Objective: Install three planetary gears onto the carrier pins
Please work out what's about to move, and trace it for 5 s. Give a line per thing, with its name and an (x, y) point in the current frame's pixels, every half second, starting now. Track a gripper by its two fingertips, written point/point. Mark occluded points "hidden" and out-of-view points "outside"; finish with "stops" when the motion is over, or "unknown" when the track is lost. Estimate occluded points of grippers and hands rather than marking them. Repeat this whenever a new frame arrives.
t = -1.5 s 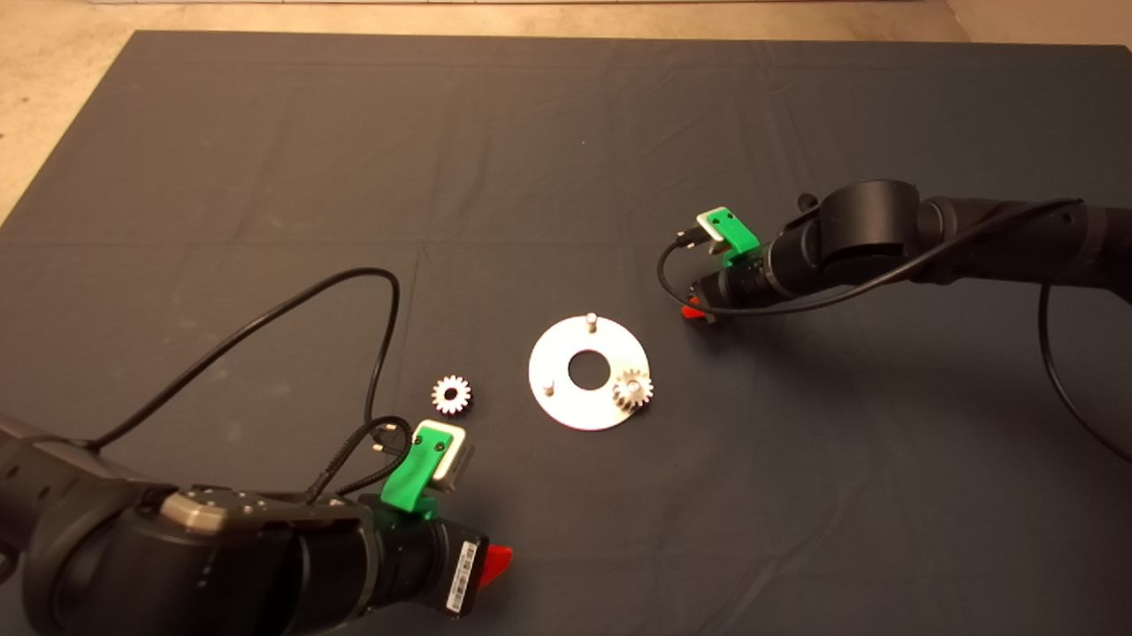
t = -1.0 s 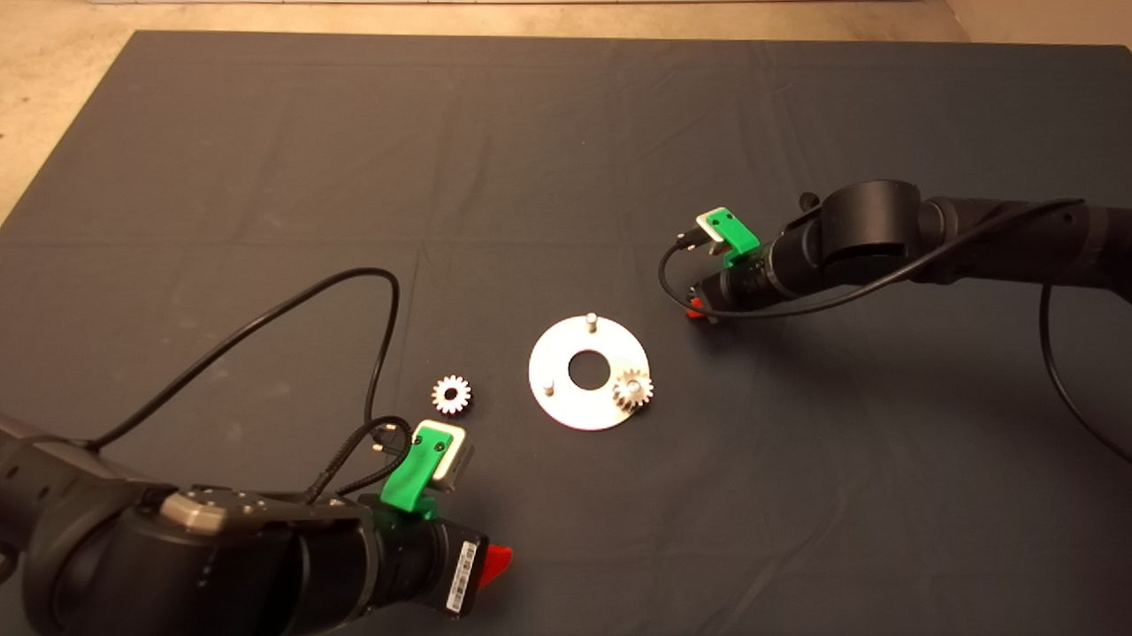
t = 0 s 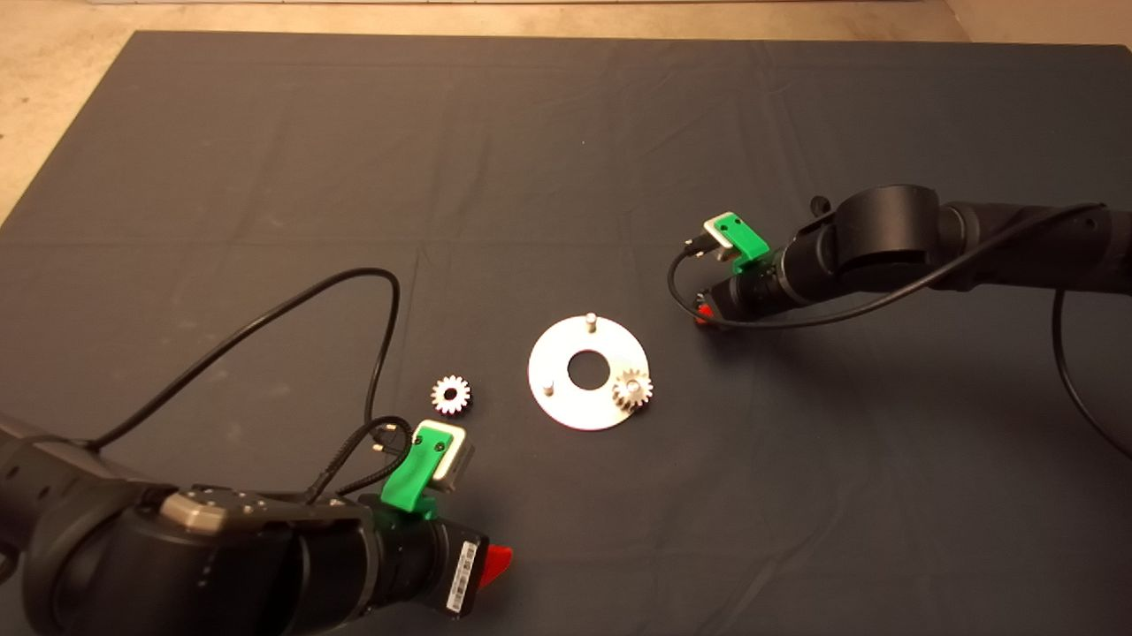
small silver gear: (709, 307) (685, 306) (661, 305) (638, 304) (631, 310) (621, 315) (611, 320) (603, 323) hidden hidden hidden
robot's right gripper: (703, 313)/(722, 304) (698, 313)/(717, 302) (686, 277)/(705, 263) (632, 316)/(650, 300) (624, 325)/(642, 307) (629, 314)/(648, 297) (611, 315)/(629, 299) (599, 333)/(618, 318) (594, 325)/(612, 311) stops

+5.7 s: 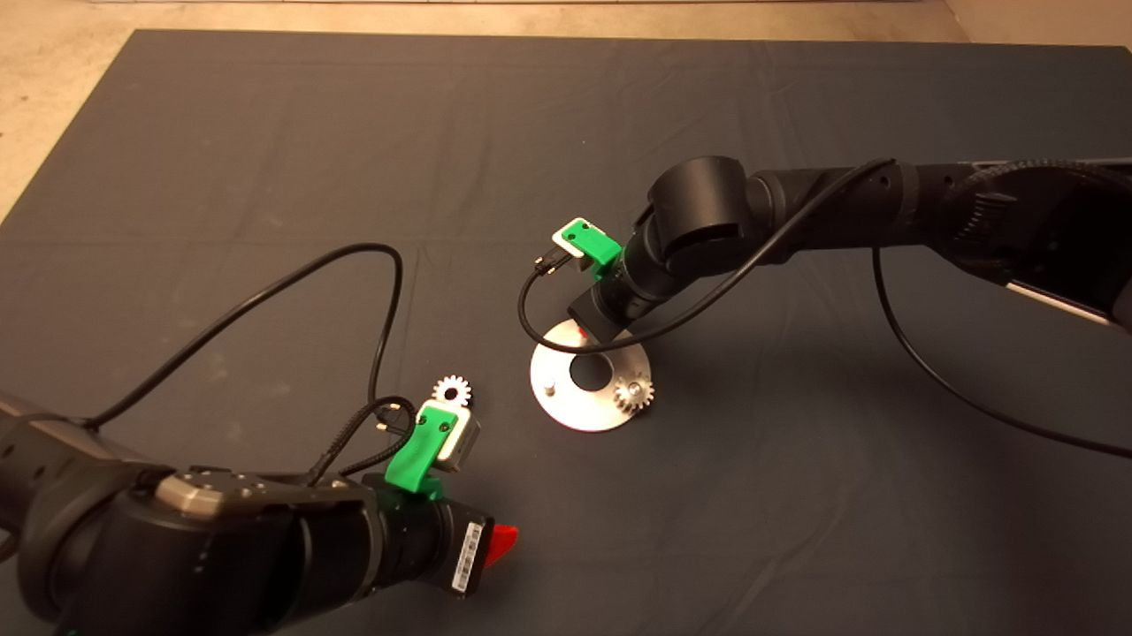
robot's left gripper: (444, 512)/(505, 532) (443, 512)/(504, 532) (443, 512)/(504, 532) (443, 512)/(504, 532) (443, 512)/(504, 532) (443, 512)/(504, 532) (443, 512)/(504, 532) (441, 511)/(502, 531) (442, 505)/(503, 526) (451, 478)/(510, 507) (466, 449)/(524, 484)
robot's right gripper: (588, 328)/(605, 313) (588, 327)/(605, 313) (587, 328)/(606, 312) (586, 327)/(607, 311) (584, 329)/(613, 306) (581, 331)/(616, 303) (568, 334)/(605, 304) (641, 278)/(682, 244) (847, 424)/(891, 395) (775, 515)/(813, 481) (783, 448)/(825, 416)

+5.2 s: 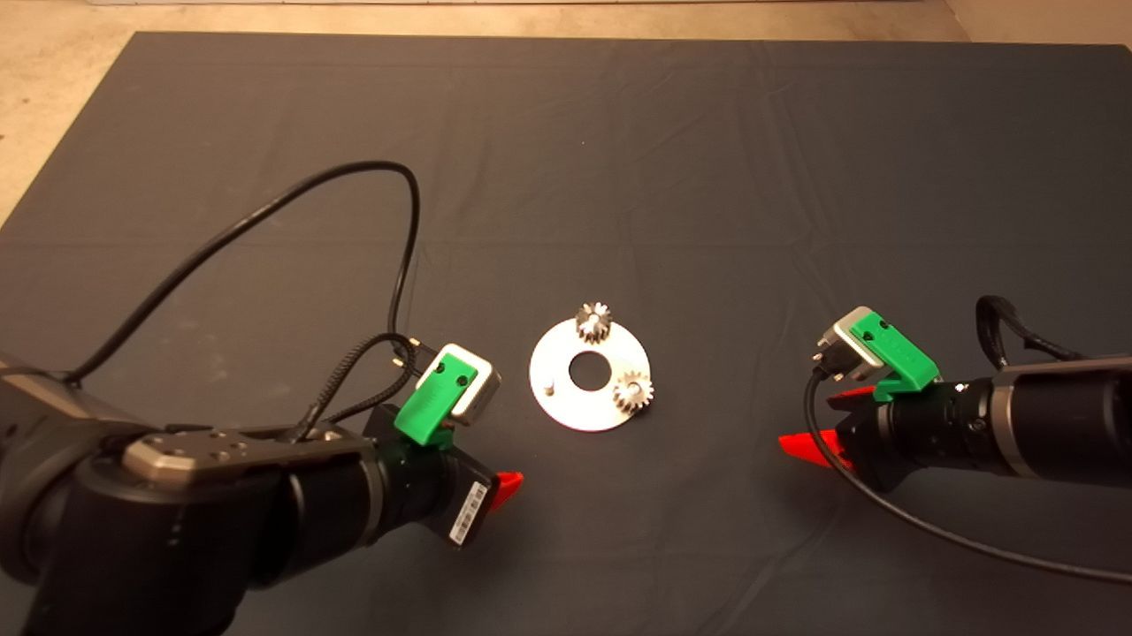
robot's left gripper: (454, 440)/(510, 475) (418, 416)/(473, 451) (417, 427)/(470, 464) (418, 427)/(471, 464) (407, 411)/(460, 443) (394, 394)/(445, 423) (416, 388)/(466, 416) (427, 388)/(476, 417) (425, 388)/(474, 415) (443, 385)/(491, 412) (441, 383)/(489, 409)
robot's right gripper: (787, 436)/(830, 404) (788, 437)/(830, 404) (787, 446)/(829, 413) (799, 459)/(842, 426) (801, 468)/(844, 436) (801, 472)/(844, 439) (803, 477)/(845, 443) (817, 475)/(860, 442) (818, 475)/(862, 443) (821, 486)/(865, 454) (837, 485)/(881, 454)

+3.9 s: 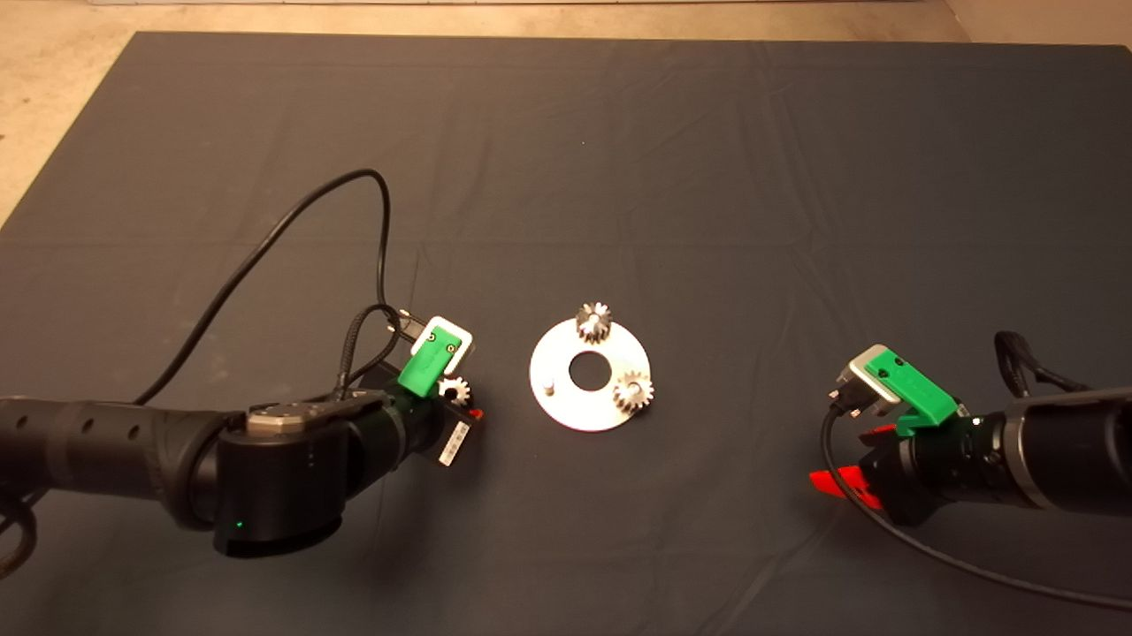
robot's left gripper: (424, 384)/(473, 411) (441, 386)/(488, 413) (442, 383)/(489, 410) (431, 383)/(478, 408) (437, 387)/(480, 411) (438, 389)/(477, 411) (440, 391)/(473, 410) (442, 396)/(469, 413) (444, 399)/(468, 414) (446, 399)/(466, 412) (447, 413)/(465, 426)
robot's right gripper: (818, 475)/(862, 442) (820, 485)/(863, 452) (837, 485)/(881, 454) (838, 485)/(882, 454) (850, 487)/(895, 456) (846, 488)/(891, 457) (860, 493)/(904, 463) (865, 496)/(909, 466) (862, 503)/(906, 473) (862, 512)/(905, 482) (864, 519)/(906, 489)

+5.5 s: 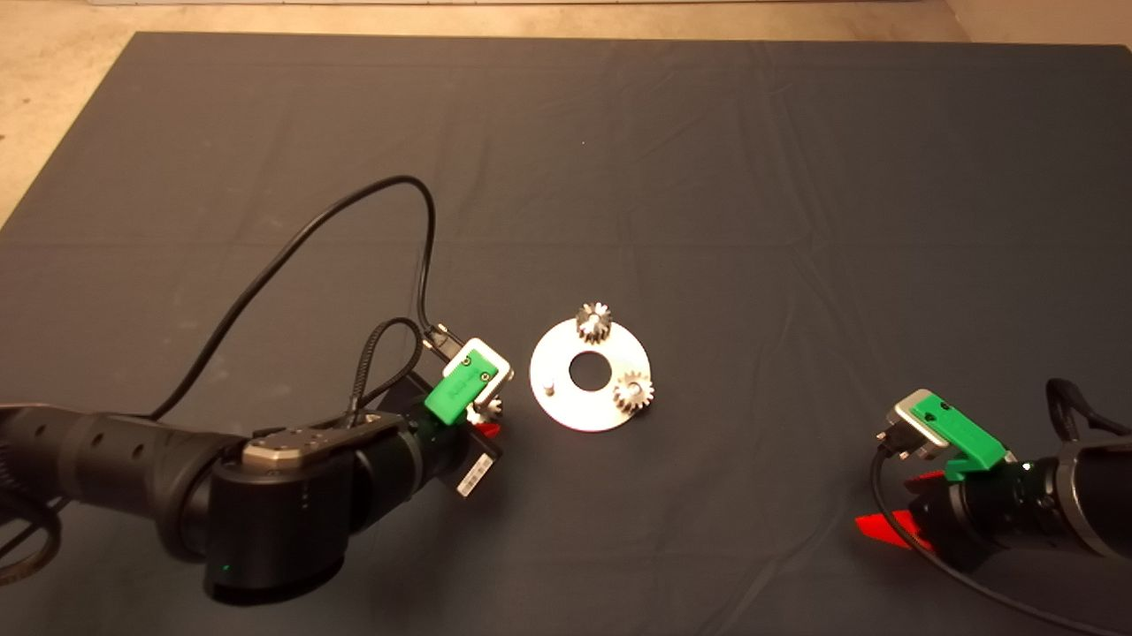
small silver gear: (483, 410) (521, 411) (540, 396) (545, 391) (551, 387) (555, 383) stops
robot's left gripper: (472, 404)/(489, 419) (511, 404)/(527, 419) (527, 388)/(544, 403) (532, 383)/(548, 397) (542, 379)/(558, 393) stops

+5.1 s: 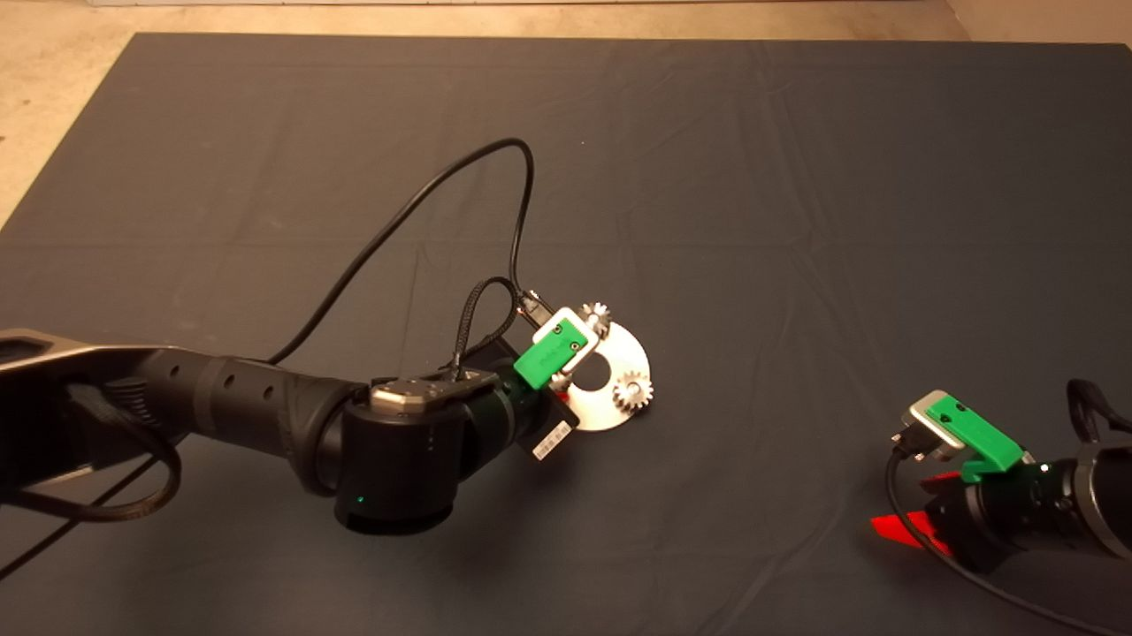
robot's left gripper: (542, 372)/(557, 387) (538, 372)/(553, 386) (538, 371)/(553, 386) (536, 370)/(551, 384) (536, 375)/(552, 389) (534, 375)/(549, 389) (534, 375)/(549, 389) (532, 373)/(551, 391) (527, 376)/(553, 399) (556, 407)/(583, 437) (536, 473)/(568, 500)
robot's right gripper: (880, 521)/(922, 489) (880, 521)/(922, 489) (880, 521)/(922, 489) (879, 521)/(922, 489) (879, 521)/(922, 489) (879, 520)/(922, 489) (879, 520)/(922, 489) (879, 521)/(922, 489) (879, 521)/(922, 489) (879, 522)/(921, 491) (801, 560)/(833, 517)

